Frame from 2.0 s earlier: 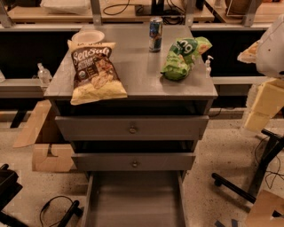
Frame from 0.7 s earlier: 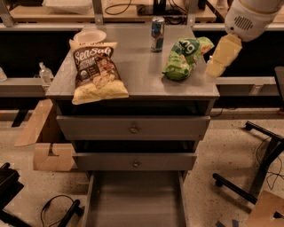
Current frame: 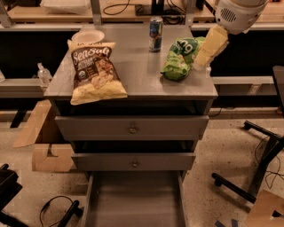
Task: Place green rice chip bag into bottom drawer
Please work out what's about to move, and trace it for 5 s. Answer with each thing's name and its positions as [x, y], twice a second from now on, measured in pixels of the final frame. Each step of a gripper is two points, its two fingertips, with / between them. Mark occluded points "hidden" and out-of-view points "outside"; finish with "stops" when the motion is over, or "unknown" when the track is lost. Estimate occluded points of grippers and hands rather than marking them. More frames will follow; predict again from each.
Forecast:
robot gripper with yellow fingers: [197, 67]/[241, 32] [186, 59]/[239, 34] [179, 52]/[234, 37] [174, 45]/[229, 42] [169, 39]/[223, 47] [162, 41]/[212, 49] [156, 43]/[201, 50] [161, 48]/[193, 51] [154, 48]/[197, 52] [151, 47]/[202, 52] [152, 46]/[203, 51]

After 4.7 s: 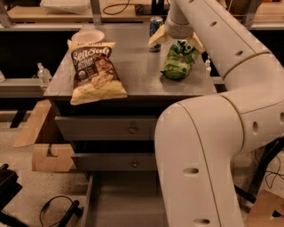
green rice chip bag: [183, 58] [183, 58] [183, 58] [183, 58] [186, 61] [186, 62] [186, 63] [186, 65] [185, 66] stops
robot gripper with yellow fingers: [150, 46]/[203, 52] [154, 46]/[203, 51] [157, 46]/[204, 51] [161, 46]/[205, 52] [168, 51]/[209, 56] [168, 53]/[209, 58] [168, 55]/[209, 59] [169, 58]/[209, 63] [172, 61]/[201, 65] [176, 62]/[193, 64] [177, 62]/[190, 63]

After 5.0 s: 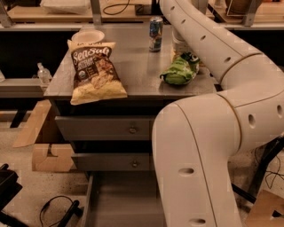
green rice chip bag: [184, 67] [184, 67] [185, 62] [190, 60] [199, 67] [204, 72] [206, 86] [209, 109] [205, 137] [193, 158] [182, 153]
robot gripper with yellow fingers: [177, 62]/[190, 63] [177, 62]/[190, 63] [181, 55]/[194, 57] [189, 50]/[202, 51] [199, 54]/[212, 55] [206, 58]/[219, 58] [208, 71]/[221, 71] [212, 92]/[225, 92] [211, 120]/[223, 123] [202, 145]/[213, 151] [193, 141]/[203, 149]

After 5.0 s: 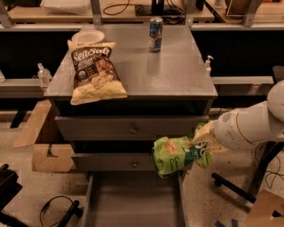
green rice chip bag: [182, 153] [175, 164] [166, 177] [158, 187] [155, 189] [152, 191] [149, 192] [147, 193] [146, 195] [146, 196] [154, 201]
robot gripper with yellow fingers: [193, 141]/[203, 149] [187, 153]/[196, 160] [177, 167]/[184, 175] [168, 179]/[173, 186] [165, 182]/[170, 190] [162, 186]/[166, 193] [159, 188]/[162, 195] [157, 189]/[160, 197] [156, 190]/[159, 198] [156, 191]/[159, 200] [154, 185]/[162, 207]

